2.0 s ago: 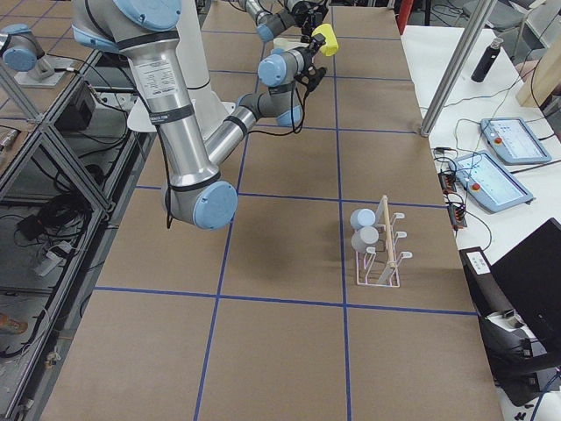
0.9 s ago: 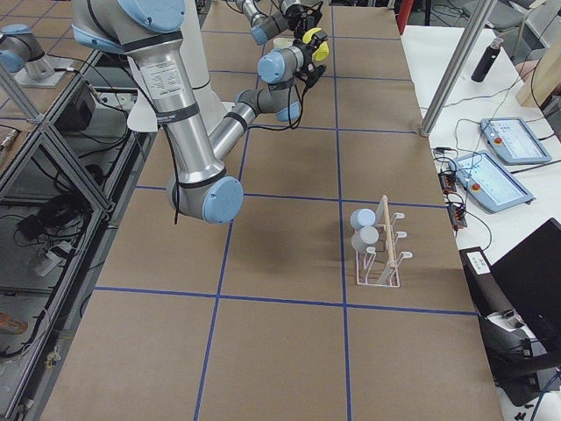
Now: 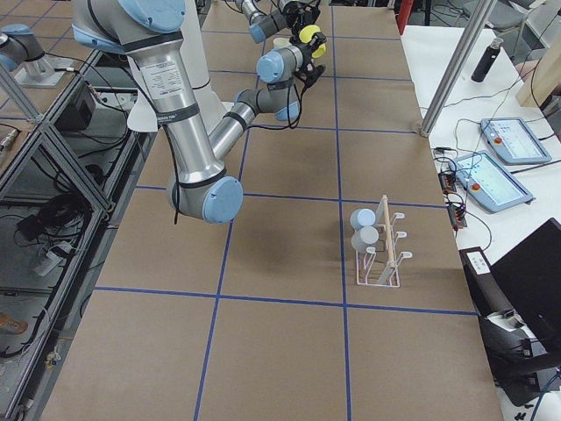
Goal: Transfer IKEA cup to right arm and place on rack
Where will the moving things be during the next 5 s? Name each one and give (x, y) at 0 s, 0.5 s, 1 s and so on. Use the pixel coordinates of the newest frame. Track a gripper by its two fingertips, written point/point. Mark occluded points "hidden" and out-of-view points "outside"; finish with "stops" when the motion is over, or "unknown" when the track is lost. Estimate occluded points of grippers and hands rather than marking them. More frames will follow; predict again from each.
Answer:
yellow cup: (313, 41) (317, 48) (331, 75) (351, 117) (369, 166) (386, 216) (384, 235) (380, 243) (378, 247) (375, 252) (372, 256)
robot's left gripper: (308, 47)/(310, 45) (307, 45)/(316, 26) (316, 45)/(323, 30) (319, 50)/(323, 40) (319, 51)/(323, 43) stops
robot's right gripper: (324, 40)/(314, 54) (326, 41)/(316, 55) (334, 63)/(328, 80) (357, 108)/(355, 127) (382, 164)/(380, 183) (396, 210)/(394, 229) (391, 225)/(388, 244) (388, 235)/(384, 254) (386, 239)/(382, 258) (382, 242)/(377, 261) (380, 245)/(375, 264)

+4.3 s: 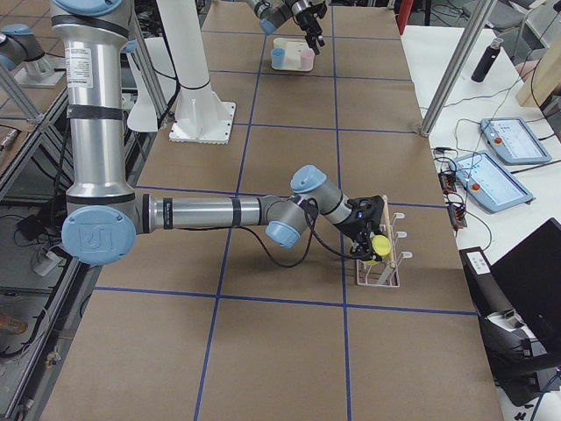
yellow cup: (376, 250) (373, 254) (370, 258) stops
cream white cup: (280, 46) (280, 46) (280, 46) (280, 46) (280, 46) (280, 46) (280, 46) (280, 46) (280, 46) (279, 45) (292, 41)
robot's left gripper: (319, 54)/(323, 47) (319, 54)/(323, 47) (319, 54)/(323, 47) (319, 54)/(323, 46) (322, 49)/(324, 45) (320, 30)/(319, 34) (298, 26)/(298, 30) (287, 28)/(286, 33) (282, 35)/(281, 41) (278, 42)/(278, 44) (287, 29)/(288, 29)
robot's right gripper: (384, 240)/(380, 259) (380, 244)/(376, 263) (379, 245)/(375, 264) (377, 240)/(371, 265) (381, 216)/(378, 241) (373, 181)/(371, 206) (362, 165)/(361, 190) (353, 163)/(353, 187) stops

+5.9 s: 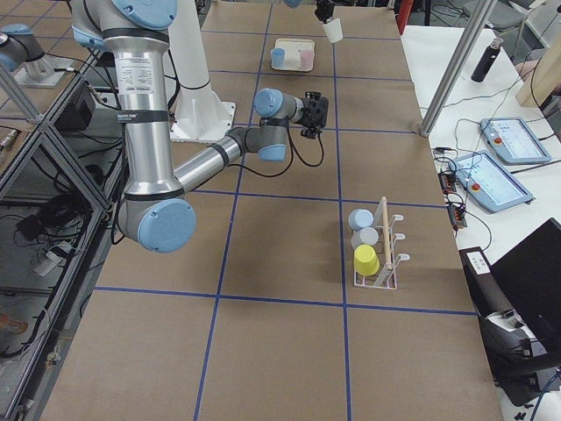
cream white cup: (333, 31) (335, 46) (334, 40) (326, 43) (319, 46) (314, 46) (309, 46) (309, 45) (316, 51) (342, 75) (368, 98)
robot's left gripper: (328, 30)/(328, 30) (329, 48)/(330, 47) (328, 46)/(328, 46) (317, 50)/(318, 50) (312, 51)/(312, 51) (305, 51)/(306, 51) (303, 51)/(303, 51) (303, 50)/(303, 50) (303, 51)/(304, 49) (313, 48)/(322, 30) (328, 51)/(336, 33)
robot's right gripper: (324, 106)/(320, 131) (314, 63)/(307, 88) (315, 46)/(303, 68) (318, 43)/(305, 63) (320, 41)/(307, 61) (321, 41)/(307, 60) (320, 41)/(308, 59) (320, 42)/(308, 59) (319, 42)/(309, 56) (333, 46)/(324, 63) (368, 82)/(363, 101)

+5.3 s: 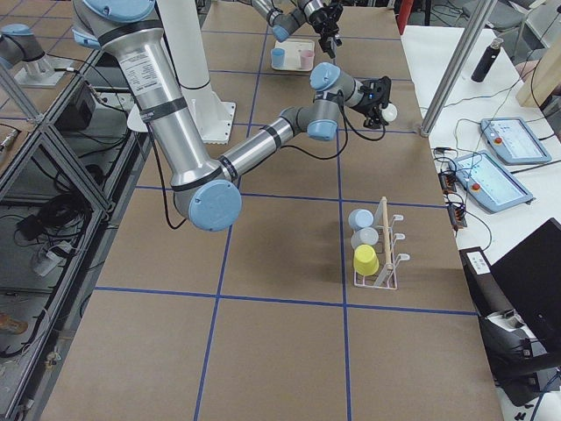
cream white cup: (383, 112) (407, 160) (413, 190) (406, 208) (400, 217) (397, 221) (394, 224) stops
robot's left gripper: (335, 57)/(341, 47) (344, 52)/(347, 52) (343, 48)/(346, 52) (343, 48)/(345, 52) (342, 48)/(345, 52) (340, 46)/(342, 52) (331, 37)/(330, 46) (324, 36)/(323, 44) (324, 36)/(322, 45) (324, 34)/(322, 44) (318, 30)/(317, 38)
robot's right gripper: (391, 108)/(389, 126) (422, 152)/(422, 169) (418, 191)/(418, 208) (411, 205)/(410, 222) (408, 208)/(406, 224) (405, 205)/(403, 225) (405, 198)/(403, 220) (405, 196)/(404, 218) (404, 195)/(403, 218) (405, 193)/(404, 215) (397, 178)/(397, 201)

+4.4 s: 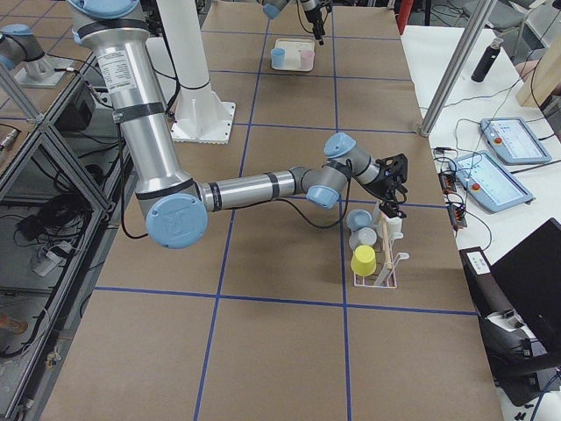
pink cup: (307, 60) (307, 60) (307, 60) (307, 60) (307, 59) (307, 59) (309, 57) (316, 53) (323, 50) (331, 48) (332, 46)
robot's left gripper: (324, 35)/(322, 44) (320, 29)/(318, 38) (313, 35)/(313, 42) (314, 42)/(315, 49) (309, 49)/(309, 56) (307, 52)/(307, 56) (307, 52)/(307, 52) (317, 48)/(318, 48) (322, 51)/(323, 51) (328, 53)/(328, 52) (327, 51)/(327, 51)
robot's right gripper: (405, 194)/(404, 216) (398, 180)/(398, 203) (391, 156)/(392, 179) (379, 141)/(378, 164) (374, 140)/(373, 162) (371, 139)/(370, 161) (365, 132)/(364, 154) (356, 122)/(354, 145) (336, 100)/(330, 122) (324, 68)/(315, 93) (325, 54)/(312, 77)

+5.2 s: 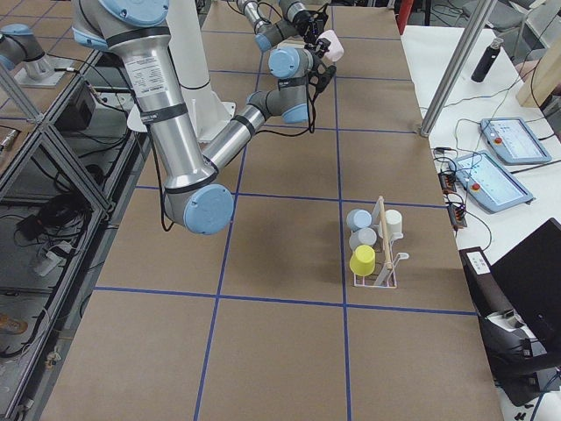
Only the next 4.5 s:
pink cup: (330, 46) (324, 48) (318, 51) (315, 51) (313, 50) (311, 50) (316, 53) (325, 58) (363, 109) (401, 161)
robot's left gripper: (325, 52)/(325, 51) (318, 55)/(318, 54) (310, 60)/(311, 59) (309, 58)/(310, 58) (307, 58)/(307, 57) (306, 57)/(306, 57) (304, 59)/(307, 51) (306, 61)/(314, 40) (316, 64)/(323, 45) (320, 70)/(326, 53)
robot's right gripper: (327, 51)/(313, 73) (328, 46)/(312, 67) (326, 47)/(310, 68) (324, 46)/(308, 67) (323, 45)/(308, 66) (323, 47)/(308, 66) (322, 47)/(310, 62) (332, 52)/(322, 68) (366, 106)/(361, 126) (409, 156)/(408, 175)

